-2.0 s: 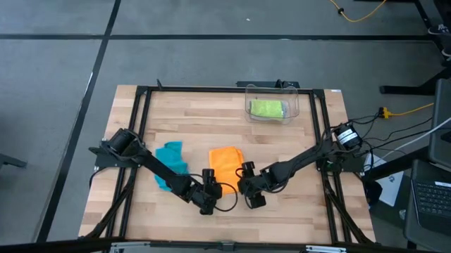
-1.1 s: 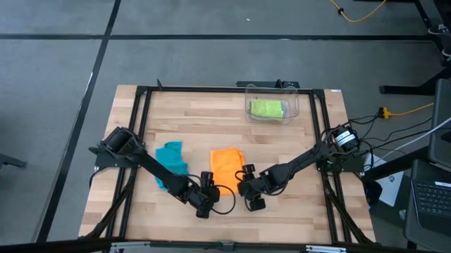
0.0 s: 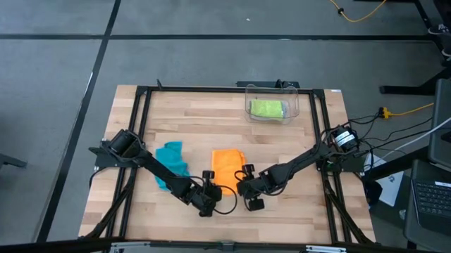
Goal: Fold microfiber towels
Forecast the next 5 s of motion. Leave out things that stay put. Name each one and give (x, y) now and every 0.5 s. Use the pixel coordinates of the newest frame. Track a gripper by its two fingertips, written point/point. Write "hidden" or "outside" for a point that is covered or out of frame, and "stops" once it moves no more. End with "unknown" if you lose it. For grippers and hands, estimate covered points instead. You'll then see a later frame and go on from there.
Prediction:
orange microfiber towel: (228, 171) (228, 172) (228, 181) (228, 186) (228, 183) (228, 180) (228, 176) (230, 171) (232, 169) stops
robot's left gripper: (218, 189)/(218, 191) (218, 191)/(218, 191) (218, 202)/(218, 202) (218, 205)/(218, 205) (217, 193)/(217, 193) (217, 184)/(217, 184) (217, 180)/(217, 180) (219, 173)/(219, 173) (221, 168)/(221, 168) (223, 161)/(224, 166) (217, 171)/(219, 176)
robot's right gripper: (243, 191)/(242, 186) (241, 191)/(241, 190) (238, 197)/(238, 197) (238, 203)/(238, 202) (238, 192)/(238, 192) (240, 181)/(240, 181) (239, 177)/(239, 176) (242, 172)/(243, 171) (242, 171)/(245, 165) (246, 168)/(250, 161) (242, 171)/(246, 164)

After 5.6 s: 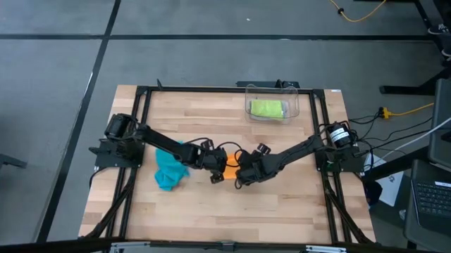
orange microfiber towel: (232, 166) (232, 166) (232, 166) (237, 164) (245, 161) (249, 160) stops
robot's left gripper: (220, 159)/(222, 164) (221, 160)/(223, 165) (224, 154)/(225, 159) (224, 153)/(225, 158) (224, 153)/(225, 157) (224, 153)/(225, 157) (223, 153)/(224, 157) (227, 157)/(229, 162) (240, 156)/(240, 161) (240, 149)/(241, 153) (240, 150)/(241, 155)
robot's right gripper: (245, 163)/(250, 157) (247, 163)/(252, 157) (248, 162)/(252, 155) (258, 158)/(263, 152) (266, 154)/(271, 149) (264, 150)/(269, 145) (272, 161)/(276, 154) (274, 184)/(275, 177) (263, 187)/(265, 179) (253, 186)/(255, 173) (253, 181)/(253, 168)

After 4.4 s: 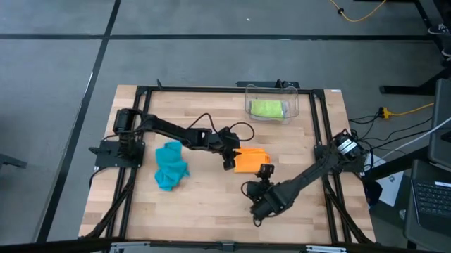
orange microfiber towel: (252, 160) (252, 160) (252, 160) (252, 156) (252, 148) (253, 146) (261, 144) (268, 140) (273, 120) (277, 97) (274, 93)
robot's left gripper: (240, 150)/(241, 155) (240, 150)/(241, 155) (240, 150)/(241, 155) (240, 152)/(240, 156) (229, 157)/(230, 161) (207, 139)/(209, 143) (193, 144)/(196, 148) (189, 163)/(192, 167) (188, 168)/(190, 173) stops
robot's right gripper: (255, 186)/(257, 176) (254, 183)/(253, 170) (252, 174)/(252, 162) (250, 165)/(252, 153) (250, 157)/(253, 150) (252, 154)/(253, 152) (260, 151)/(260, 151) (270, 144)/(270, 143) (264, 131)/(265, 130) (274, 98)/(275, 97) (282, 90)/(282, 89)

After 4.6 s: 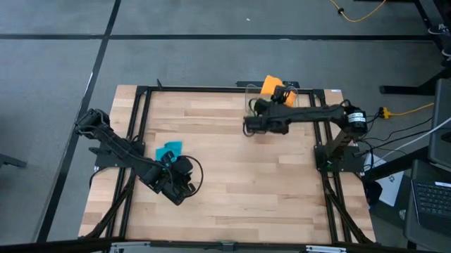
orange microfiber towel: (278, 92) (273, 94) (267, 95) (265, 98) (264, 102) (262, 105) stops
robot's right gripper: (277, 93)/(277, 93) (279, 91)/(279, 91) (265, 100)/(265, 99) (265, 95)/(265, 95) (260, 103)/(260, 102) (259, 111)/(259, 107) (259, 115)/(259, 105) (262, 100)/(267, 91) (259, 106)/(264, 99) (258, 108)/(263, 101) (253, 104)/(259, 97)

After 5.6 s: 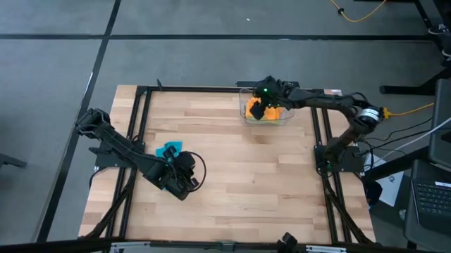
robot's left gripper: (191, 161)/(194, 166) (191, 161)/(194, 165) (191, 161)/(194, 165) (192, 160)/(195, 165) (192, 160)/(195, 165) (193, 161)/(196, 165) (192, 162)/(195, 166) (182, 182)/(184, 188) (163, 188)/(166, 192) (168, 190)/(171, 194) (169, 186)/(173, 190)
robot's right gripper: (254, 104)/(259, 98) (254, 110)/(259, 103) (274, 117)/(280, 110) (272, 120)/(278, 113) (272, 120)/(278, 113) (272, 120)/(278, 113) (252, 124)/(256, 115) (240, 160)/(242, 150) (235, 172)/(237, 163) stops

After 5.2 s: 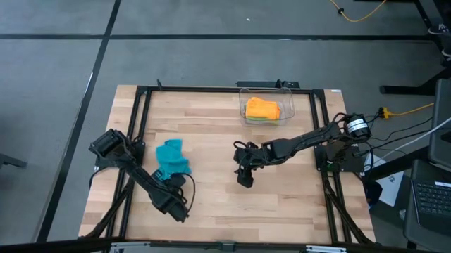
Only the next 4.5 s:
teal microfiber towel: (172, 161) (180, 166) (188, 171) (193, 174) (193, 174) (194, 174) (196, 174) (198, 174) (217, 166) (233, 144)
robot's left gripper: (170, 185)/(171, 186) (186, 182)/(186, 182) (200, 182)/(200, 182) (203, 178)/(203, 178) (203, 178)/(203, 178) (204, 179)/(204, 179) (205, 179)/(205, 179) (205, 180)/(205, 180) (205, 180)/(206, 182) (207, 181)/(207, 183)
robot's right gripper: (235, 173)/(237, 164) (235, 176)/(236, 166) (232, 193)/(229, 182) (224, 190)/(223, 179) (220, 189)/(220, 179) (220, 187)/(219, 181) (220, 186)/(219, 181) (228, 175)/(228, 175) (238, 153)/(238, 152) (239, 124)/(239, 124)

